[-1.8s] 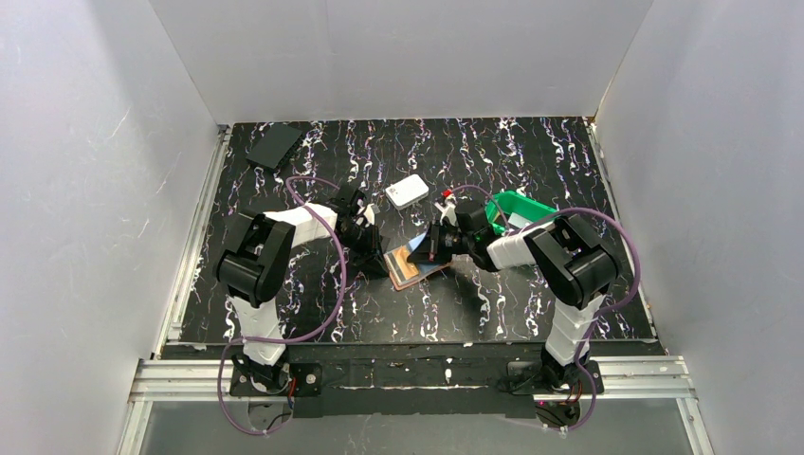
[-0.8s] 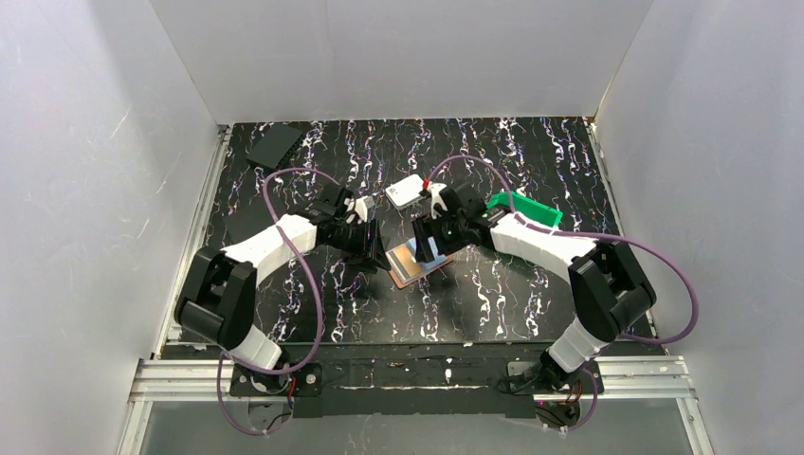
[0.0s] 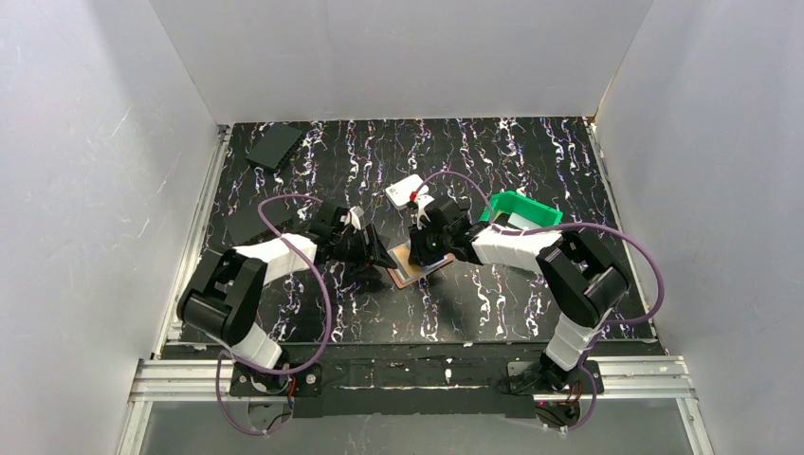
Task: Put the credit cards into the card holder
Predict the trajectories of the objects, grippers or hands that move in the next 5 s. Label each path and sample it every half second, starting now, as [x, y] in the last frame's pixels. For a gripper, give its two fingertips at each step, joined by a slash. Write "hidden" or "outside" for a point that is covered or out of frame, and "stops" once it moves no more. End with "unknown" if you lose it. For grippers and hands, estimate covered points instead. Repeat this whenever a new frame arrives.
brown leather card holder: [417, 261] [417, 261] [422, 259] [428, 270] [434, 283] [447, 292] [455, 294] [433, 285] stops
robot's left gripper: [382, 275]/[396, 266] [392, 270]/[404, 260] [395, 256]/[400, 253] [394, 259]/[399, 256] [414, 267]/[420, 263] [429, 278]/[436, 275] [435, 276]/[442, 273] [424, 271]/[432, 267] [424, 273]/[432, 270] [430, 282]/[437, 278] [431, 282]/[434, 281]
robot's right gripper: [410, 260]/[413, 259] [413, 257]/[414, 257] [410, 258]/[411, 258] [400, 271]/[405, 272] [424, 272]/[441, 273] [457, 279]/[469, 281] [440, 285]/[443, 287] [420, 277]/[424, 279] [438, 283]/[447, 283] [458, 264]/[473, 266] [455, 276]/[462, 277]

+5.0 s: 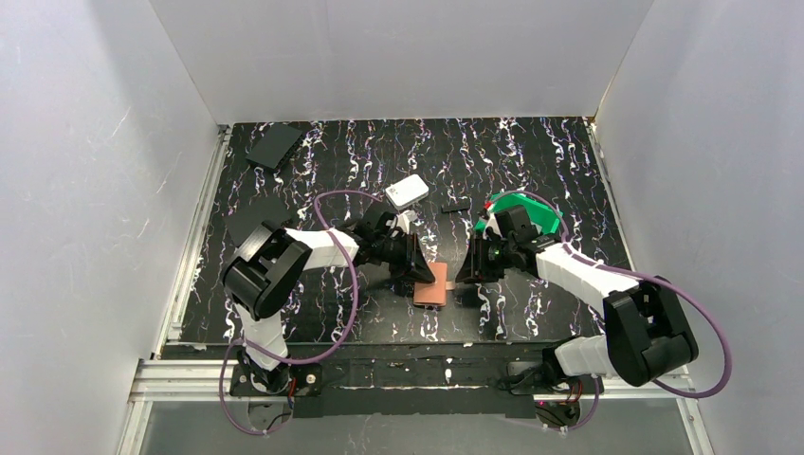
robot's left gripper: [432, 280]/[434, 279] [432, 282]/[434, 281] [432, 281]/[434, 280] [432, 282]/[434, 281] [432, 282]/[434, 281] [432, 282]/[434, 281] [432, 282]/[434, 281] [432, 282]/[434, 281] [431, 281]/[433, 280] [418, 275]/[425, 270] [411, 279]/[412, 278]
robot's right gripper: [457, 278]/[464, 280] [453, 277]/[462, 278] [452, 277]/[461, 279] [451, 277]/[459, 278] [455, 278]/[455, 278] [444, 277]/[444, 277] [438, 280]/[438, 280] [440, 279]/[440, 279] [435, 281]/[435, 281] [429, 281]/[429, 281] [427, 281]/[427, 281]

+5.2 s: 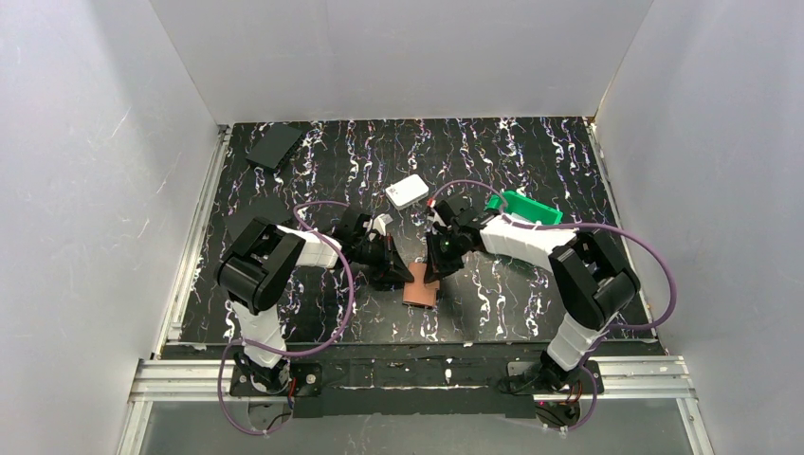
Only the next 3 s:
robot's left gripper: [413, 279]/[414, 278] [413, 279]/[414, 279] [413, 279]/[414, 278] [403, 274]/[413, 268] [390, 266]/[415, 258] [316, 177]/[348, 193] [222, 181]/[265, 196]
robot's right gripper: [426, 282]/[426, 282] [423, 287]/[423, 287] [420, 287]/[420, 287] [418, 281]/[436, 277] [434, 257]/[463, 249] [513, 174]/[557, 171] [576, 160]/[624, 166]

